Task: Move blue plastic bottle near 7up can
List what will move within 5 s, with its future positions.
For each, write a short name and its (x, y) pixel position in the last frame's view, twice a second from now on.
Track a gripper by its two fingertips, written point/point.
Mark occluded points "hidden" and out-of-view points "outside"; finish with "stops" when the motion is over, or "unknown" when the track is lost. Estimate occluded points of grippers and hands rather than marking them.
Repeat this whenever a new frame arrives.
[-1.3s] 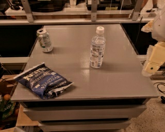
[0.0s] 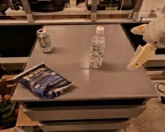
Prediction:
clear plastic water bottle: (98, 49) (98, 49) (98, 49) (98, 49) (98, 49) (96, 47) (93, 44) (93, 44) (92, 44) (82, 40) (72, 38)
robot gripper: (130, 68)/(132, 31) (123, 66)/(125, 31) (114, 65)/(117, 34) (106, 64)/(108, 36) (97, 61)/(99, 38) (91, 55)/(95, 38) (87, 50)/(92, 37) (87, 50)/(92, 37) (86, 50)/(90, 37) (76, 46)/(81, 33) (66, 43)/(71, 31)

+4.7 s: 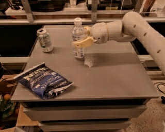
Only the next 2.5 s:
clear plastic water bottle: (78, 39) (68, 38) (58, 37) (57, 36) stops
robot gripper: (73, 45)/(78, 32) (63, 43)/(68, 31) (53, 41)/(57, 30) (52, 40)/(56, 30) (52, 40)/(56, 30) (51, 41)/(55, 28)

